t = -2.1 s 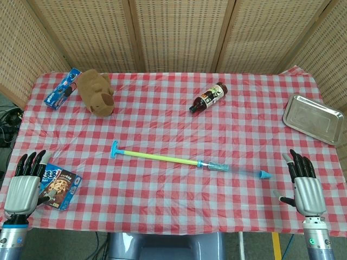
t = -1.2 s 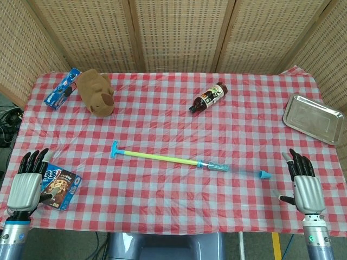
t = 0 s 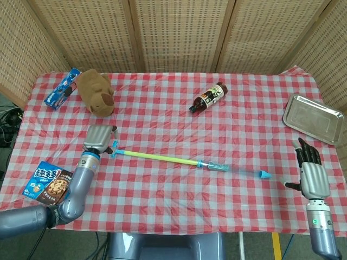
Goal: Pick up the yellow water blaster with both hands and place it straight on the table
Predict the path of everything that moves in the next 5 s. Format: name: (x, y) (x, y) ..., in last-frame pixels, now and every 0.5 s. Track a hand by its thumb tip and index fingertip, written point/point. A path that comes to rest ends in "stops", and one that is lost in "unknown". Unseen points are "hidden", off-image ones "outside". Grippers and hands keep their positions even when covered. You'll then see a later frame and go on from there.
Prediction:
yellow and blue water blaster: (192, 162) (192, 162) (192, 162) (192, 162) (191, 162) (192, 162) (199, 153) (196, 160) (188, 164) (186, 155) (186, 147)
left robot hand: (114, 154)/(116, 138) (123, 154)/(125, 144) (126, 158)/(130, 148) (126, 157)/(130, 149) (126, 157)/(130, 149) (126, 156)/(130, 148) (129, 149)/(131, 141) (127, 143)/(128, 134) (119, 140)/(120, 131) (114, 135)/(116, 126) (113, 129)/(115, 120)
right robot hand: (280, 179)/(293, 142) (280, 179)/(293, 142) (280, 179)/(294, 142) (280, 179)/(294, 142) (280, 179)/(294, 142) (279, 179)/(293, 142) (278, 178)/(292, 140) (276, 166)/(288, 134) (275, 159)/(285, 132) (272, 160)/(281, 133) (269, 162)/(275, 133)

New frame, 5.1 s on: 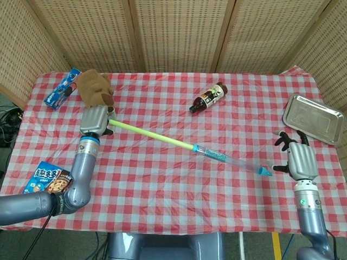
yellow and blue water blaster: (186, 146) (189, 142) (192, 139) (192, 139) (191, 138) (191, 138) (191, 140) (192, 139) (192, 140) (192, 142) (192, 144)
left robot hand: (112, 128)/(114, 119) (114, 127)/(116, 118) (117, 126)/(118, 117) (117, 125)/(118, 117) (115, 125)/(116, 117) (115, 127)/(117, 119) (118, 129)/(119, 121) (127, 134)/(128, 125) (139, 138)/(140, 129) (147, 140)/(149, 132) (150, 142)/(151, 134)
right robot hand: (268, 162)/(274, 133) (265, 163)/(269, 139) (261, 163)/(264, 145) (259, 163)/(262, 148) (262, 162)/(264, 151) (263, 162)/(264, 150) (260, 160)/(261, 148) (252, 154)/(252, 144) (244, 152)/(242, 142) (236, 154)/(234, 144) (232, 155)/(230, 145)

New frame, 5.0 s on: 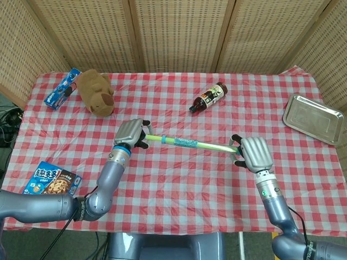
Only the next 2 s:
left robot hand: (150, 142)/(151, 134) (153, 144)/(155, 135) (156, 151)/(159, 135) (147, 153)/(150, 126) (113, 161)/(116, 128)
right robot hand: (232, 155)/(230, 145) (234, 154)/(232, 144) (237, 162)/(233, 138) (248, 171)/(246, 132) (262, 178)/(268, 140)

